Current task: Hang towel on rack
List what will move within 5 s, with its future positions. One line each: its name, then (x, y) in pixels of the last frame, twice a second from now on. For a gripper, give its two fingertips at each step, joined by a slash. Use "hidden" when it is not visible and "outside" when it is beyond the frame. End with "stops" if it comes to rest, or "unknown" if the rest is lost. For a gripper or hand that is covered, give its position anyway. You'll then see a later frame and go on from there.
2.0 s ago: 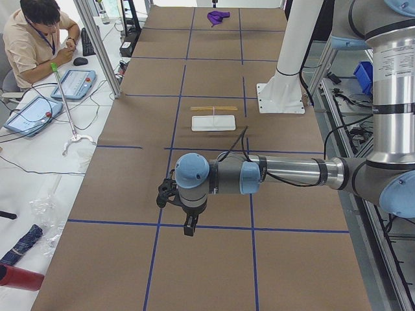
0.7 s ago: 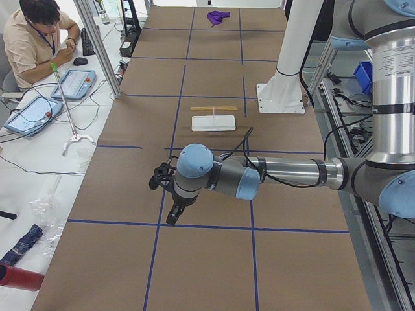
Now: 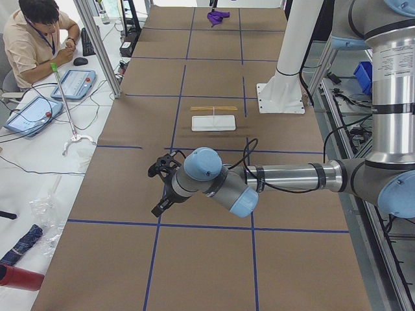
purple towel: (218, 17) (218, 17) (218, 17) (218, 17) (211, 18) (203, 18) (197, 23) (194, 35) (194, 46) (197, 57) (202, 67)
robot's left gripper: (157, 211)/(175, 194) (157, 210)/(175, 193) (158, 208)/(176, 192) (157, 207)/(176, 191) (156, 205)/(175, 189) (151, 197)/(171, 182) (153, 184)/(172, 171) (162, 150)/(176, 135) (173, 116)/(180, 99) (183, 91)/(183, 78) (191, 80)/(190, 69)
robot's right gripper: (212, 13)/(210, 8) (215, 18)/(212, 11) (219, 21)/(216, 15) (220, 23)/(218, 20) (215, 20)/(215, 20) (203, 7)/(203, 7) (196, 2)/(196, 2) (194, 13)/(194, 13) (190, 29)/(190, 29) (196, 39)/(195, 39) (203, 43)/(202, 43)

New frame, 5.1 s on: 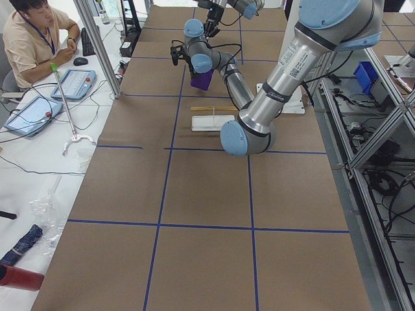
purple towel: (203, 69) (205, 71) (207, 73) (209, 75) (208, 79) (206, 84) (207, 91) (209, 98) (211, 104) (211, 107) (211, 110)
robot's left gripper: (193, 79)/(191, 68) (200, 73)/(197, 64) (205, 72)/(203, 64) (205, 69)/(205, 68) (205, 70)/(205, 69) (204, 74)/(204, 74) (203, 80)/(203, 80) (208, 91)/(208, 91) (205, 110)/(205, 110) (202, 120)/(202, 120) (200, 121)/(203, 116)
robot's right gripper: (204, 44)/(204, 44) (208, 48)/(207, 48) (209, 49)/(209, 49) (209, 49)/(209, 49) (210, 50)/(209, 49) (213, 49)/(206, 46) (204, 41)/(197, 36) (196, 33)/(189, 27) (194, 21)/(187, 15) (195, 16)/(188, 10) (199, 10)/(192, 4)

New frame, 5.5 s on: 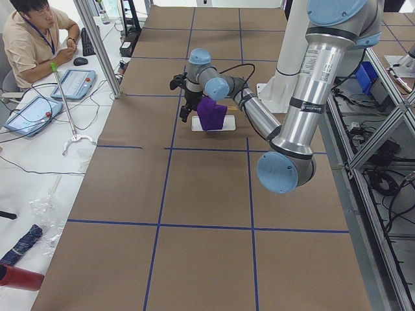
robot's left gripper: (184, 122)/(194, 112) (172, 145)/(182, 130) (167, 188)/(178, 170) (178, 213)/(189, 193) (180, 220)/(191, 198) (189, 227)/(198, 205) stops
robot's right gripper: (205, 5)/outside (210, 1)/outside (213, 0)/outside outside (212, 0)/outside stops

